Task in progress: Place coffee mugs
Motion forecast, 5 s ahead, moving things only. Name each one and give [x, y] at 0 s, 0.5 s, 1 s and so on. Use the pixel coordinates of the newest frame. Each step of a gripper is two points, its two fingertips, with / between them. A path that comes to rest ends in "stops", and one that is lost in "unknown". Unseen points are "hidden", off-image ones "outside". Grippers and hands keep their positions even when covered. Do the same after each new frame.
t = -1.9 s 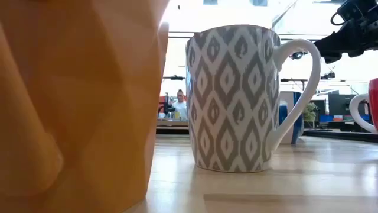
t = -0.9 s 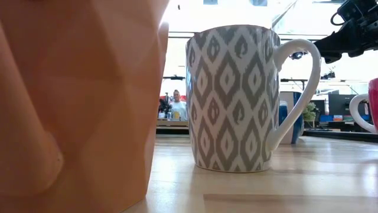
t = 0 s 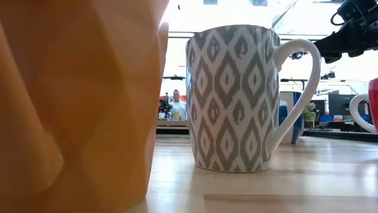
robot's left gripper: [93, 34]/[88, 30] [93, 34]/[88, 30] [93, 34]/[88, 30] [93, 32]/[87, 29] [93, 34]/[87, 28] [96, 24]/[92, 17] [93, 4]/outside outside outside outside outside
robot's right gripper: [307, 50]/[304, 52] [307, 50]/[304, 52] [306, 37]/[303, 42] [303, 43]/[301, 48] [304, 45]/[302, 50] [304, 46]/[302, 51] [304, 48]/[302, 53] [300, 32]/[298, 38] [297, 31]/[295, 35] [287, 55]/[286, 60] [284, 72]/[283, 76]

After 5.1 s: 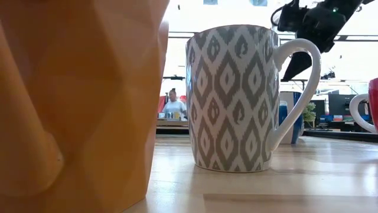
blue and white mug: [282, 118] [282, 118] [282, 118] [282, 118] [279, 117] hidden hidden [187, 44] [185, 58] [183, 76] [181, 94]
robot's left gripper: outside outside outside outside outside outside outside outside [118, 13]/[113, 2] [116, 19]/[111, 8] [117, 19]/[111, 8]
robot's right gripper: [285, 77]/[284, 81] [281, 94]/[280, 96] [274, 98]/[274, 99] [268, 96]/[269, 98] [265, 114]/[266, 115] [254, 92]/[254, 92] [237, 46]/[237, 46] [188, 37]/[188, 37] [176, 68]/[176, 68] [173, 80]/[173, 80] [175, 85]/[175, 85]

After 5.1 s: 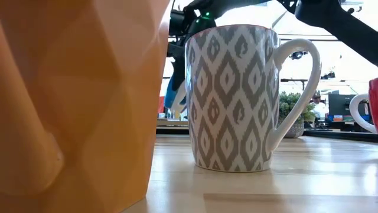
robot's left gripper: [117, 19]/[111, 8] [116, 20]/[111, 9] [116, 20]/[111, 9] [116, 20]/[111, 9] [116, 20]/[111, 9] [116, 20]/[111, 9] [116, 20]/[111, 9] [116, 20]/[111, 9] [116, 20]/[111, 10] [115, 19]/[109, 8] [117, 13]/outside
robot's right gripper: [174, 89]/[174, 89] [175, 95]/[175, 95] [177, 96]/[177, 96] [175, 95]/[175, 96] [173, 95]/[175, 95] [170, 93]/[172, 94] [171, 67]/[174, 68] [195, 36]/[197, 38] [208, 25]/[210, 28] [229, 40]/[230, 43] [225, 23]/[228, 23]

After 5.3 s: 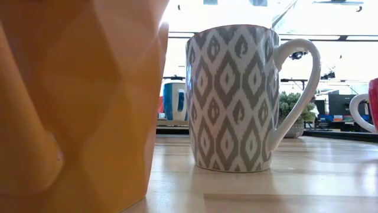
robot's left gripper: outside outside [141, 3]/outside [149, 1]/outside [125, 45]/[125, 36] [100, 71]/[101, 67] [85, 84]/[86, 82] [87, 94]/[87, 93] [91, 98]/[92, 98] [103, 98]/[103, 98] [111, 76]/[112, 76]
robot's right gripper: outside outside [272, 15]/[270, 20] [274, 38]/[272, 42] [277, 54]/[277, 58] [279, 61]/[278, 64] [282, 66]/[281, 69] stops

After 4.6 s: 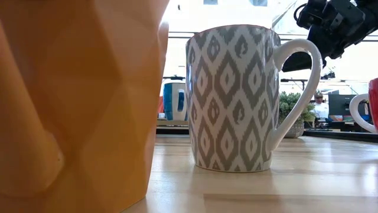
robot's left gripper: [106, 98]/[106, 97] [109, 70]/[109, 70] [107, 70]/[107, 70] [97, 80]/[97, 80] [86, 81]/[86, 81] [85, 83]/[86, 83] [88, 86]/[88, 86] stops

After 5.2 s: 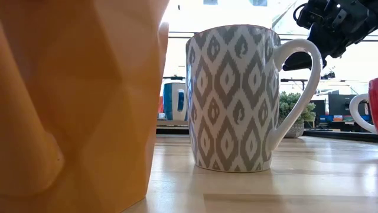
robot's left gripper: [87, 86]/[91, 87] [94, 74]/[98, 74] [99, 72]/[103, 70] [98, 70]/[103, 69] [99, 72]/[103, 71] [100, 78]/[104, 78] [100, 81]/[102, 82] [99, 81]/[99, 81] [94, 81]/[94, 81] stops

